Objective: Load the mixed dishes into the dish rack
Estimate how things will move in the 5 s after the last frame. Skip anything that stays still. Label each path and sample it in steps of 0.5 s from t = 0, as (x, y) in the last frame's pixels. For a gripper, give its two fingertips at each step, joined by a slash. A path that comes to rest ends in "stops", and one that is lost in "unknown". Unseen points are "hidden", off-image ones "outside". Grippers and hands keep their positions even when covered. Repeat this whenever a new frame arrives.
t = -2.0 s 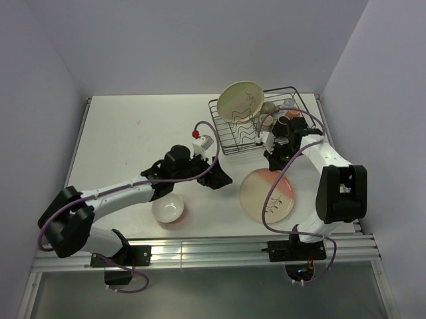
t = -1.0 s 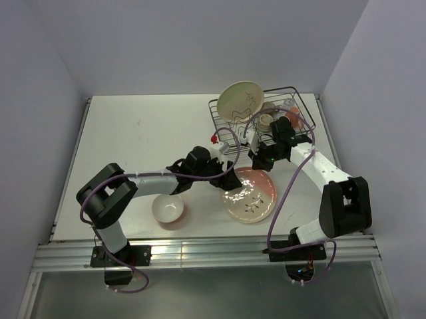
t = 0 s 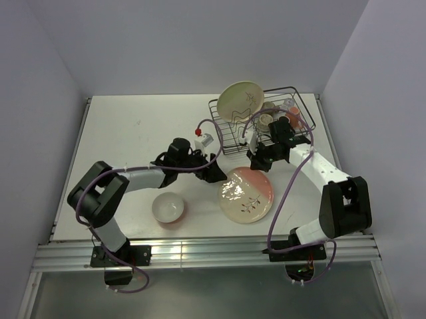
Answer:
pink and cream plate: (246, 195) (245, 195) (243, 195) (243, 196) (241, 196) (236, 195) (234, 184) (235, 166) (232, 139) (228, 113) (223, 98)
robot's left gripper: (217, 172)/(227, 177) (222, 180)/(229, 184) (226, 183)/(230, 185) (228, 185)/(229, 185) (224, 187)/(226, 187) (221, 184)/(223, 185) (219, 179)/(221, 180) (222, 166)/(224, 168) (216, 124)/(218, 125) (210, 106)/(212, 107) (206, 90)/(209, 92)
robot's right gripper: (251, 168)/(251, 168) (249, 168)/(249, 168) (247, 167)/(247, 167) (246, 167)/(246, 167) (241, 166)/(245, 157) (244, 155)/(248, 145) (254, 143)/(259, 135) (263, 132)/(269, 125) (271, 124)/(278, 118) (276, 123)/(283, 117) (276, 124)/(282, 119)

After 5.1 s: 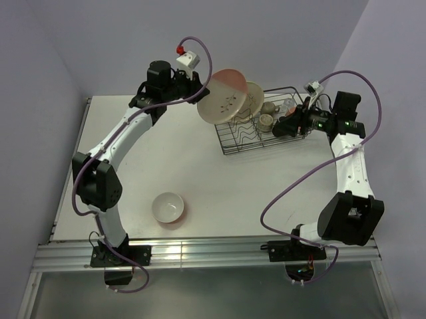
pink and cream plate: (222, 96) (225, 96) (235, 98) (239, 103) (242, 110) (241, 113) (245, 113) stops
robot's left gripper: (206, 89)/(209, 91) (211, 88)/(214, 89) (223, 89)/(225, 91) (229, 95)/(231, 98) (231, 101)/(233, 103) (232, 102)/(235, 106) (233, 98)/(239, 106) (224, 88)/(233, 100) (182, 114)/(200, 125) (134, 156)/(154, 154) (121, 174)/(137, 167)
robot's right gripper: (275, 125)/(281, 120) (274, 131)/(281, 125) (274, 131)/(281, 125) (274, 132)/(280, 127) (274, 133)/(280, 128) (274, 133)/(280, 128) (274, 133)/(280, 128) (274, 136)/(280, 131) (245, 159)/(248, 149) (184, 209)/(187, 192) (169, 212)/(178, 197)

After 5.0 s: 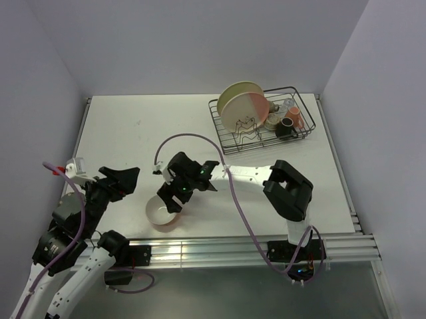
orange bowl with white interior: (162, 210) (163, 209) (176, 187) (200, 155) (209, 151) (208, 154) (210, 148) (209, 143) (208, 142) (208, 141) (205, 139)
robot's left gripper: (121, 174)/(137, 167) (130, 173)/(148, 166) (144, 174)/(160, 170) (171, 159)/(185, 154) (192, 151)/(199, 147) (194, 149)/(202, 146) (199, 149)/(208, 144) (200, 150)/(209, 141) (202, 148)/(209, 139) (202, 148)/(208, 140) (199, 145)/(207, 139)
robot's right gripper: (169, 211)/(178, 197) (168, 201)/(169, 200) (177, 183)/(178, 182) (206, 142)/(207, 141) (213, 139)/(213, 138) (210, 143)/(210, 142) (214, 136)/(214, 136) (212, 133)/(213, 133) (211, 134)/(212, 133) (210, 136)/(213, 133) (209, 137)/(215, 131)

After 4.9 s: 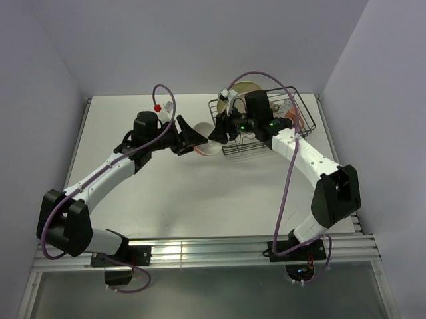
orange bowl with white interior: (206, 139) (203, 140) (209, 137) (228, 131) stops
robot's left gripper: (200, 146)/(207, 140) (195, 146)/(204, 142) (199, 133)/(211, 136) (224, 112)/(233, 121) (237, 115)/(240, 119) (227, 112)/(233, 116) (206, 109)/(220, 107) (213, 122)/(224, 117) (215, 126)/(226, 121) (218, 126)/(228, 122) (223, 131)/(231, 127)
robot's right gripper: (209, 137)/(215, 131) (207, 140)/(218, 127) (231, 118)/(242, 106) (262, 121)/(275, 114) (267, 129)/(280, 124) (264, 136)/(275, 130) (260, 138)/(271, 132) stops

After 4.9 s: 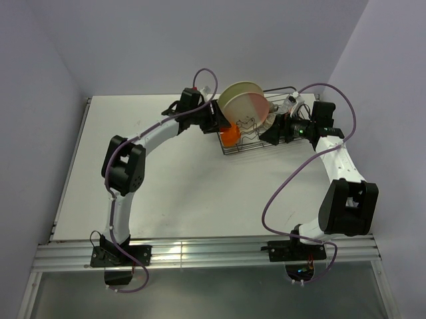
orange bowl with white interior: (230, 134) (230, 134) (230, 134) (231, 135) (230, 134) (231, 134) (234, 126) (232, 123) (230, 122) (227, 121) (225, 123)
robot's left gripper: (222, 130)/(230, 126) (231, 131)/(232, 130) (230, 133)/(235, 130) (234, 136)/(241, 133) (237, 132)/(238, 132) (236, 130)/(237, 130) (236, 120)/(236, 119) (231, 116)/(231, 115) (226, 113)/(226, 113) (225, 112)/(225, 111) (222, 114)/(222, 113)
robot's right gripper: (260, 137)/(272, 132) (260, 136)/(272, 132) (260, 137)/(271, 133) (259, 137)/(271, 133) (259, 136)/(271, 132) (260, 136)/(272, 131) (258, 138)/(270, 130) (246, 137)/(258, 123) (223, 124)/(243, 112) (221, 127)/(240, 114) (220, 128)/(236, 116)

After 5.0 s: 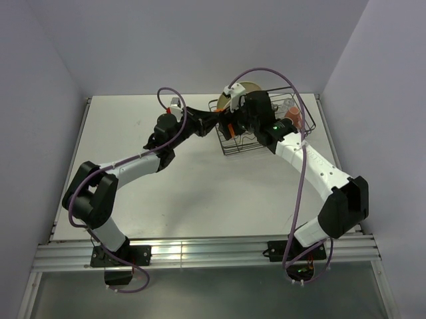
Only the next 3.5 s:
orange bowl with white interior: (225, 124) (225, 124) (228, 127) (204, 170) (196, 197) (199, 198) (201, 194) (201, 194)
robot's left gripper: (222, 114)/(222, 113) (222, 114)/(222, 113) (223, 118)/(222, 109) (222, 119)/(221, 110) (207, 127)/(211, 119) (182, 132)/(191, 126) (158, 145)/(175, 137) (137, 151)/(156, 142)
robot's right gripper: (220, 128)/(236, 116) (220, 129)/(233, 120) (223, 127)/(235, 119) (227, 123)/(232, 120) (223, 136)/(226, 133) (224, 150)/(229, 143) (239, 142)/(251, 130) (262, 128)/(281, 120)

